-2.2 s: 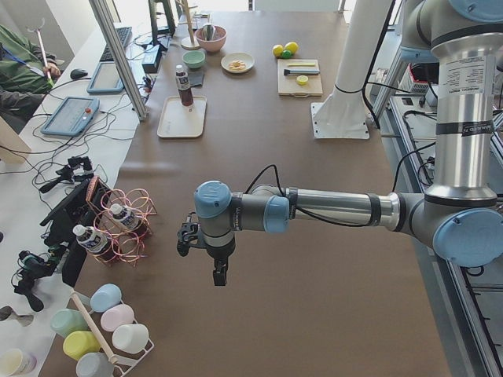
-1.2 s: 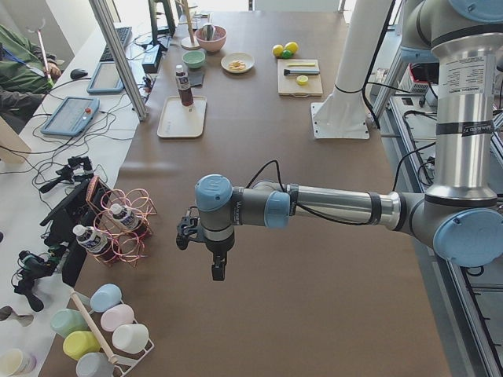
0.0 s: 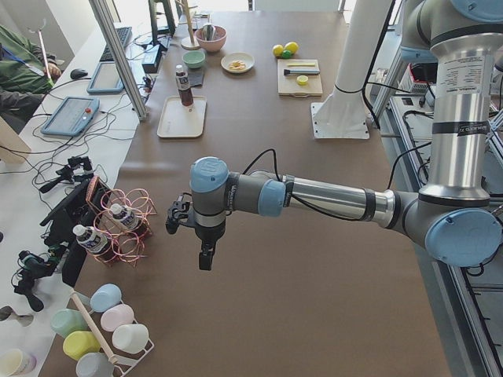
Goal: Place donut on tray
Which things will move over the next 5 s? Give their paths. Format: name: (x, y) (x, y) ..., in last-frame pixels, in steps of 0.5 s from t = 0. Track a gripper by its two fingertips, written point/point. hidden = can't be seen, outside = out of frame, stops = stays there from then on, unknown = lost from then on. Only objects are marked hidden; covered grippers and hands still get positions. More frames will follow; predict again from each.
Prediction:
cream plate with donut: (237, 63) (237, 63) (237, 63) (237, 63) (237, 63) (237, 63) (238, 63) (238, 64) (233, 68) (223, 75) (220, 87)
robot's left gripper: (205, 270)/(212, 243) (192, 256)/(199, 229) (192, 236)/(200, 210) (193, 229)/(203, 204) (194, 224)/(205, 201) (193, 223)/(205, 199) (193, 222)/(204, 198) (193, 221)/(204, 198) (192, 220)/(203, 196) (190, 203)/(197, 179) (202, 169)/(204, 145)
robot's right gripper: (250, 9)/(248, 2) (248, 12)/(245, 6) (249, 12)/(245, 7) (248, 15)/(246, 9) (246, 35)/(246, 29) (242, 52)/(243, 47) (242, 56)/(243, 52) (242, 56)/(243, 55) (240, 56)/(240, 56) (231, 64)/(231, 64) (227, 80)/(227, 80)

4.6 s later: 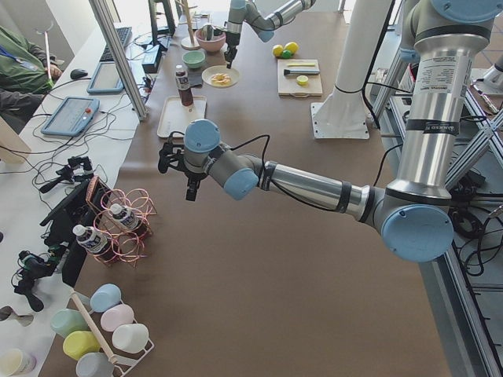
cream plate with donut: (221, 76) (219, 90) (222, 104) (224, 114) (222, 118) (220, 122) (219, 124) (218, 124) (216, 123) (197, 119) (173, 113)
robot's left gripper: (192, 195)/(197, 170) (205, 162)/(206, 139) (213, 153)/(213, 131) (219, 148)/(219, 127) (223, 145)/(223, 130) (224, 139)/(224, 137) (224, 139)/(224, 138) (225, 138)/(225, 138) (223, 139)/(223, 138) (205, 133)/(205, 132) (187, 124)/(187, 124)
robot's right gripper: (229, 69)/(229, 69) (228, 83)/(228, 83) (237, 91)/(237, 91) (239, 106)/(239, 106) (238, 109)/(239, 109) (237, 107)/(237, 107) (237, 107)/(238, 107) (237, 106)/(238, 106) (233, 102)/(242, 98) (238, 84)/(247, 78) (232, 66)/(237, 59)

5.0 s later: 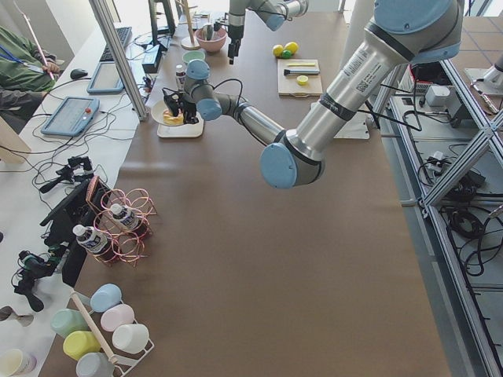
cream plate with donut: (172, 113) (176, 115) (179, 117) (180, 118) stops
robot's left gripper: (186, 124)/(186, 124) (189, 125)/(188, 125) (194, 124)/(193, 124) (198, 125)/(191, 114) (209, 150)/(206, 133) (203, 200)/(209, 180) (211, 257)/(217, 231) (222, 279)/(226, 250) (216, 279)/(220, 248) (216, 281)/(220, 249) (220, 284)/(223, 253)
robot's right gripper: (232, 65)/(237, 58) (231, 45)/(232, 37) (236, 33)/(235, 25) (237, 28)/(236, 21) (237, 19)/(235, 11) (243, 9)/(241, 2) (248, 8)/(246, 1) stops

